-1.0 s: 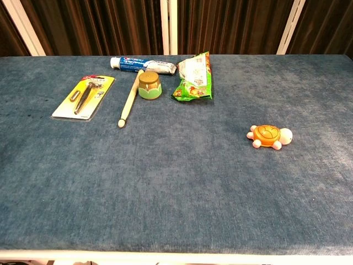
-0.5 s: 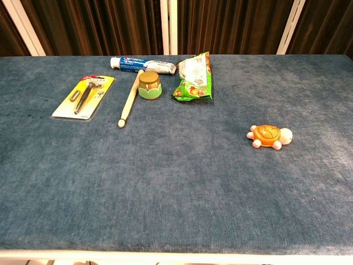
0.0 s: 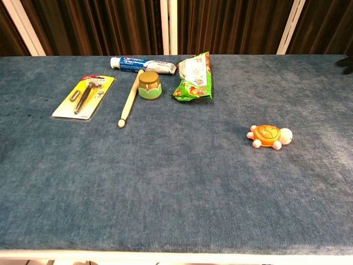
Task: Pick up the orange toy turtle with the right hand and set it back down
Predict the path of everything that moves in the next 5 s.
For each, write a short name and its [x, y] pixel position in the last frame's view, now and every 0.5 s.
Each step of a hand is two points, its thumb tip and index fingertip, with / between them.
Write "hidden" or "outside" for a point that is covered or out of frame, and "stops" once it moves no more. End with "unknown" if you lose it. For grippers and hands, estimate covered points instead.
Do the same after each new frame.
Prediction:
orange toy turtle: [269, 136] [269, 136] [269, 136] [267, 134] [269, 130] [274, 134] [278, 133] [283, 135] [285, 134] [285, 130] [287, 124]
right robot hand: [352, 113]/[336, 63] [293, 136]/[264, 91] [277, 139]/[257, 113] [270, 137]/[260, 124] [272, 134]/[260, 117] [276, 141]/[258, 115] [274, 134]/[268, 121] [279, 137]/[274, 125] [285, 137]/[268, 111] [281, 130]/[276, 118] [282, 124]/[282, 115]

